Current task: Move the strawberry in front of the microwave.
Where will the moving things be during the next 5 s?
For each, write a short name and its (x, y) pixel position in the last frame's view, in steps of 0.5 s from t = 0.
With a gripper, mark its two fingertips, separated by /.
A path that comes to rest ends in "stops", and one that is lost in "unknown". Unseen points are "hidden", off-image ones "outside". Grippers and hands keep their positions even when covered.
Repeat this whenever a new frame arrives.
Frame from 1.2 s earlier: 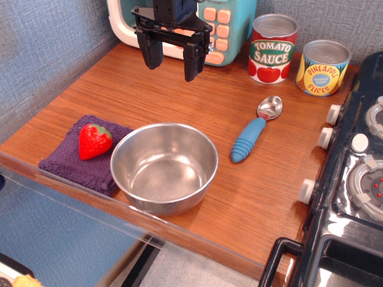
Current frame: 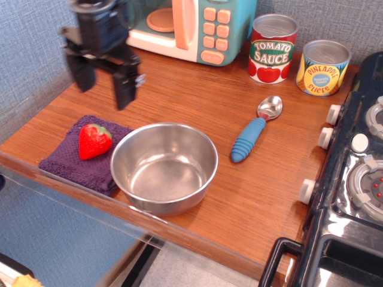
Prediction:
red toy strawberry: (94, 141) (94, 141) (91, 142) (86, 142) (85, 131) (95, 93) (104, 65) (107, 73) (111, 75) (111, 73) (109, 72)
black robot gripper: (86, 90)/(123, 108) (69, 116)/(106, 133) (60, 137)/(99, 152) (64, 148)/(103, 161) (66, 138)/(103, 149) (79, 102)/(113, 108) (89, 76)/(121, 78) (92, 83)/(124, 86) (93, 75)/(127, 80) (92, 52)/(130, 58) (102, 41)/(141, 48)

